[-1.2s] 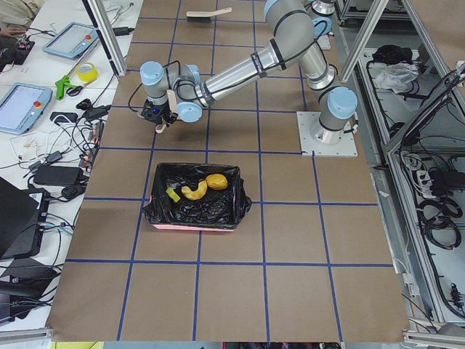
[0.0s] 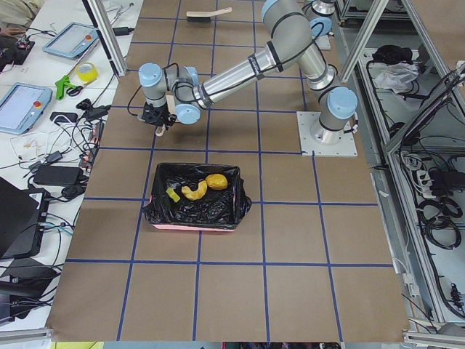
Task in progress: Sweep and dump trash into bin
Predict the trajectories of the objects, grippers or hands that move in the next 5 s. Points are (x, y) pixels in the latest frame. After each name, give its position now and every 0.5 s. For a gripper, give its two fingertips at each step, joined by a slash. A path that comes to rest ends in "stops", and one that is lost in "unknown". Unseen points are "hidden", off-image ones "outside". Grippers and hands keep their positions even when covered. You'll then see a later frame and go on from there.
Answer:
robot's left gripper: (167, 128)/(161, 127) (170, 128)/(163, 127) (170, 129)/(164, 128) (170, 130)/(163, 129) (171, 130)/(165, 129) (173, 131)/(166, 130) (172, 131)/(166, 130) (175, 130)/(163, 128) (180, 124)/(161, 121) (180, 104)/(163, 94) (182, 97)/(173, 81)

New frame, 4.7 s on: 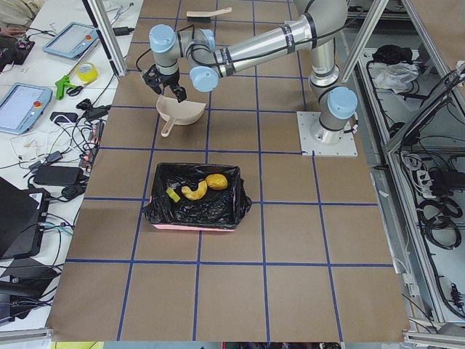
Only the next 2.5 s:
robot's left gripper: (180, 101)/(166, 88) (183, 97)/(178, 80) (195, 81)/(192, 64) (203, 55)/(203, 40) (213, 51)/(214, 36) (217, 53)/(217, 38)

